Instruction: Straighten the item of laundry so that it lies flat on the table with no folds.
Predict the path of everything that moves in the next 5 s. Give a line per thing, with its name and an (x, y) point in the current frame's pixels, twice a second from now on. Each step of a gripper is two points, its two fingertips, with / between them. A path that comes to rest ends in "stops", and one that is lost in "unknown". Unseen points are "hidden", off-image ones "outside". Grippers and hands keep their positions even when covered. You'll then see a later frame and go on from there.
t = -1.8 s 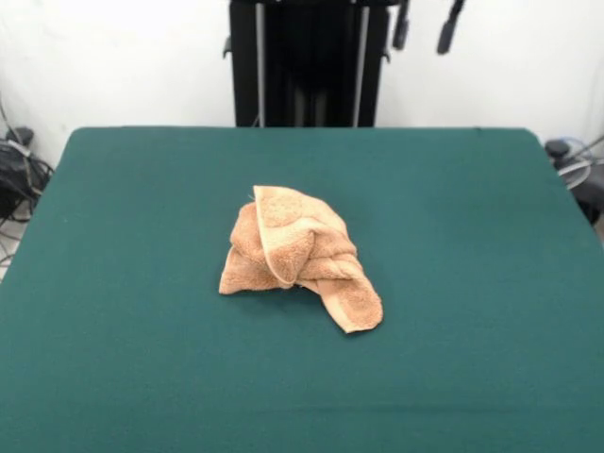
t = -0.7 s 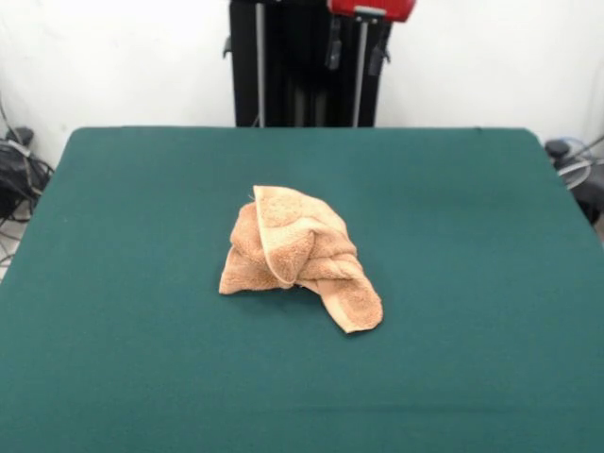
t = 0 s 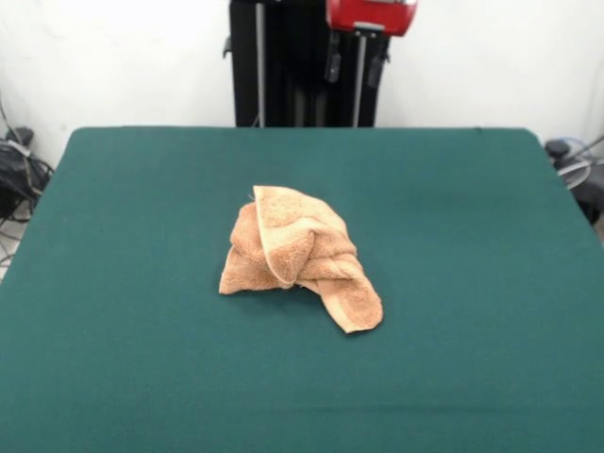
gripper: (370, 84)/(340, 80) (382, 91)/(349, 88) (378, 96)/(344, 92) (365, 115)/(329, 110) (356, 139)/(320, 134) (339, 154)/(306, 151) (321, 159)/(290, 156) (311, 155)/(280, 151) (301, 147)/(269, 142) (293, 150)/(262, 146) (286, 152)/(256, 149)

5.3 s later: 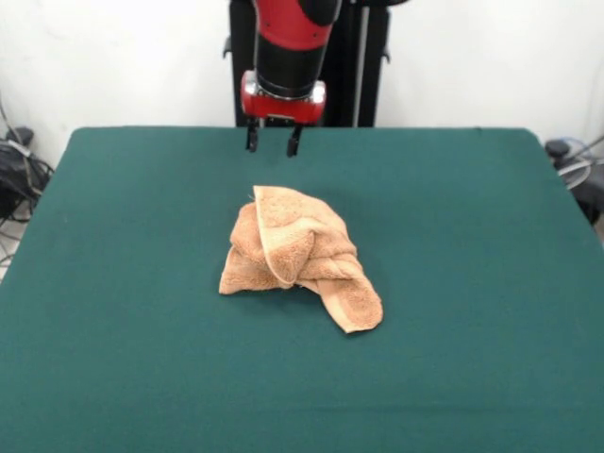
gripper: (287, 153)/(258, 150) (289, 156)/(261, 154) (283, 160)/(254, 157) (266, 176)/(236, 173) (264, 187)/(233, 184) (286, 185)/(256, 182) (301, 172)/(271, 170) (295, 171)/(263, 168) (312, 177)/(280, 176) (326, 189)/(294, 189) (327, 191)/(294, 191)

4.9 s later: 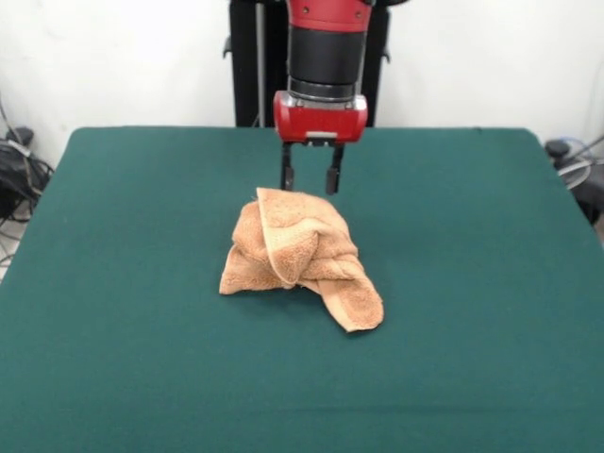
orange towel: (300, 254) (299, 254) (299, 254) (299, 254) (300, 255) (300, 256) (301, 256) (302, 256) (301, 255) (299, 251) (296, 238)
gripper: (328, 191)/(295, 191) (322, 188)/(290, 188) (315, 182)/(282, 182) (318, 186)/(285, 187) (321, 196)/(288, 197) (320, 201)/(288, 202) (319, 202)/(287, 203) (306, 203)/(300, 203) (303, 203)/(303, 203) (302, 184)/(302, 184) (302, 167)/(302, 167)

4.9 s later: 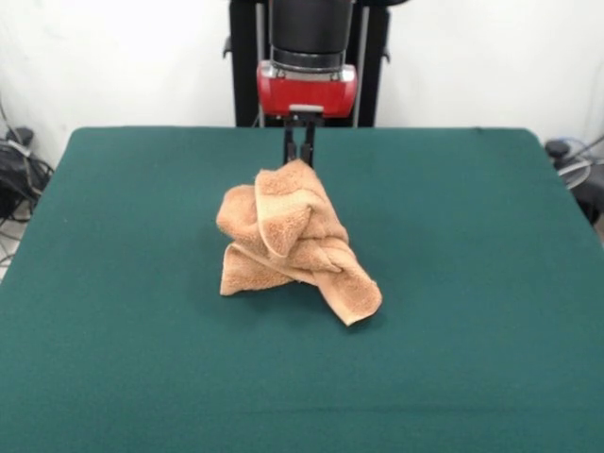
orange towel: (295, 240) (300, 230) (320, 192) (327, 170) (332, 157) (363, 163) (374, 138) (378, 132) (368, 130) (338, 125) (302, 192)
gripper: (301, 168)/(301, 168) (308, 159)/(308, 159) (332, 116)/(332, 116) (344, 85)/(344, 85) (356, 72)/(356, 72) (381, 41)/(381, 41) (385, 5)/(385, 5) outside outside outside outside

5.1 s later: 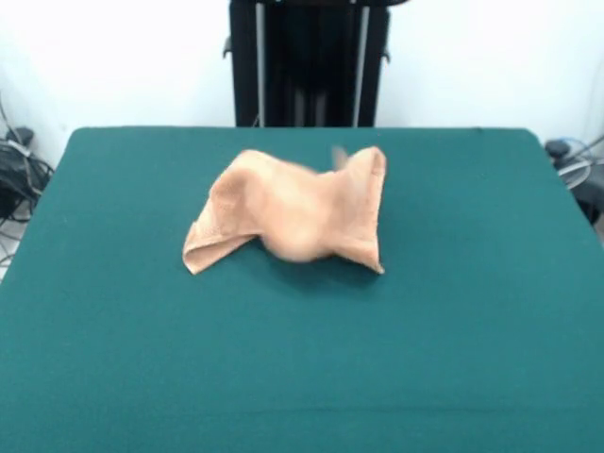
orange towel: (294, 209) (300, 225) stops
gripper: outside outside outside (360, 9)/(322, 6) (402, 40)/(365, 39) (418, 81)/(383, 82) (410, 114)/(377, 115) (386, 133)/(355, 133) (397, 113)/(365, 113) (402, 106)/(370, 105) (386, 123)/(355, 123)

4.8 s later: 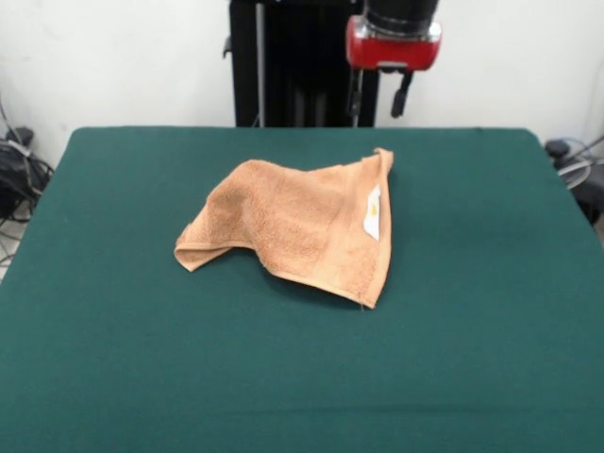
gripper: (392, 115)/(361, 114) (384, 139)/(354, 139) (386, 143)/(357, 143) (389, 143)/(360, 143) (390, 147)/(361, 148) (389, 155)/(361, 156) (389, 157)/(362, 158) (384, 154)/(356, 154) (382, 154)/(355, 154) (380, 152)/(352, 152) (389, 151)/(362, 151)

